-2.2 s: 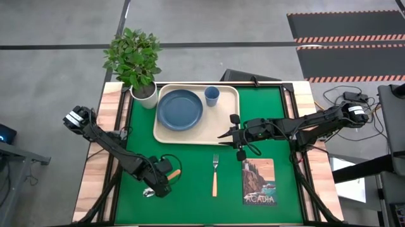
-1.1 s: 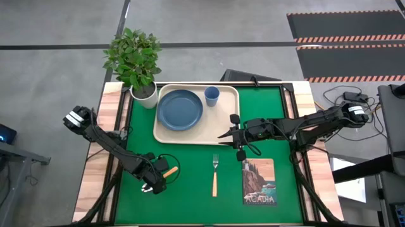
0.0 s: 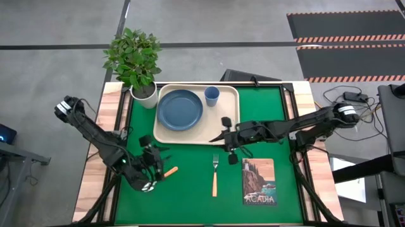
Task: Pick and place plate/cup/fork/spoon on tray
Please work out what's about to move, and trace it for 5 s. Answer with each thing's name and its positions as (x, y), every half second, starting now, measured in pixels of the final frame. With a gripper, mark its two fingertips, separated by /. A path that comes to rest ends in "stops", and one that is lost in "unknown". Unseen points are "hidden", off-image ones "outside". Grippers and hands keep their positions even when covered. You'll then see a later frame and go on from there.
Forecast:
spoon with wooden handle: (159, 180) (159, 180) (159, 180) (159, 180) (159, 180) (159, 180) (159, 180) (159, 180) (160, 181) (166, 177) (181, 164)
robot's left gripper: (171, 148)/(173, 154) (161, 133)/(164, 138) (159, 133)/(161, 137) (159, 133)/(161, 137) (157, 130)/(160, 134) stops
robot's right gripper: (210, 145)/(209, 143) (188, 160)/(187, 157) (174, 173)/(173, 170) (169, 183)/(168, 181) (167, 185)/(166, 183) (164, 191)/(163, 189) (160, 188)/(158, 183) (161, 183)/(158, 174) (165, 182)/(163, 178) (169, 178)/(168, 177) (184, 163)/(184, 161)

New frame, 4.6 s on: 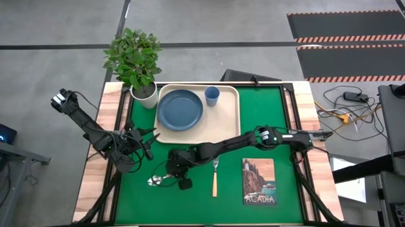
spoon with wooden handle: (168, 177) (184, 161) (194, 136) (206, 119) (212, 117) (220, 120) stops
robot's right gripper: (171, 175)/(170, 173) (187, 160)/(187, 158) (198, 138)/(199, 136) (207, 122)/(208, 120) (215, 125)/(216, 124) (221, 126)/(223, 126) (222, 121)/(224, 121) (219, 121)/(225, 120) (213, 111)/(213, 111) (216, 114)/(216, 114) (220, 113)/(220, 113)

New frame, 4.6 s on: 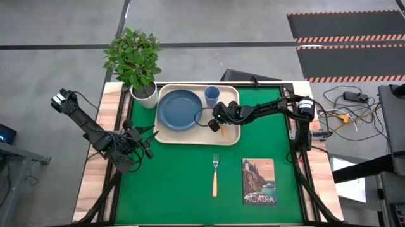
spoon with wooden handle: (220, 124) (221, 123) (221, 122) (221, 121) hidden hidden hidden (229, 124) (229, 124) (229, 124) (229, 120)
robot's right gripper: (216, 114)/(216, 114) (221, 112)/(221, 112) (215, 120)/(215, 120) (217, 119)/(217, 119) (217, 120)/(217, 120) (221, 121)/(221, 121) (220, 123)/(220, 123) (221, 123)/(221, 123) (223, 113)/(223, 113) (221, 110)/(221, 110) (224, 109)/(224, 109)

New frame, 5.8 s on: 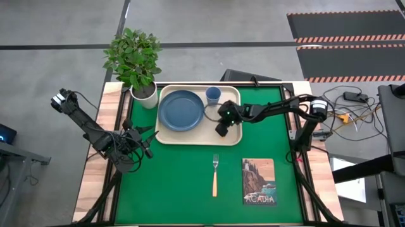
fork with wooden handle: (215, 175) (215, 175) (215, 175) (215, 175) (215, 175) (215, 175) (215, 175) (215, 175) (217, 177) (217, 160) (217, 143)
robot's right gripper: (217, 121)/(217, 121) (222, 121)/(222, 121) (221, 125)/(221, 125) (211, 148)/(211, 148) (217, 169)/(217, 169) (222, 178)/(223, 178) (211, 176)/(218, 171) (212, 176)/(217, 173) (215, 174)/(215, 174) (209, 157)/(209, 157) (216, 134)/(216, 133)

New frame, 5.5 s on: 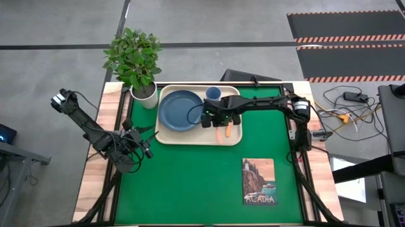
robot's left gripper: (155, 126)/(158, 130) (155, 126)/(158, 131) (155, 126)/(158, 131) (155, 126)/(158, 131) (155, 126)/(158, 131) (155, 126)/(158, 131) (160, 136)/(161, 141) (169, 160)/(169, 160) (164, 150)/(164, 150) (152, 145)/(152, 145) (155, 148)/(155, 148)
robot's right gripper: (216, 125)/(216, 125) (216, 120)/(216, 120) (216, 119)/(219, 119) (216, 121)/(220, 120) (216, 119)/(217, 118) (223, 113)/(223, 113) (212, 135)/(212, 135) (227, 139)/(227, 139) (243, 135)/(243, 135) (251, 135)/(251, 135) (261, 134)/(261, 134)

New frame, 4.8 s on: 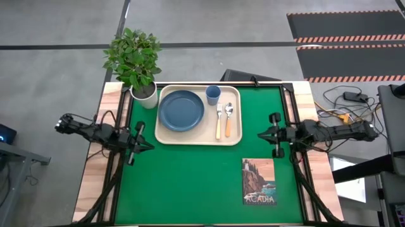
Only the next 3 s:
robot's left gripper: (153, 147)/(153, 147) (157, 146)/(157, 146) (159, 148)/(159, 148) (161, 149)/(161, 149) (162, 150)/(162, 150) stops
robot's right gripper: (256, 137)/(256, 137) (264, 133)/(264, 133) (256, 139)/(256, 139) stops

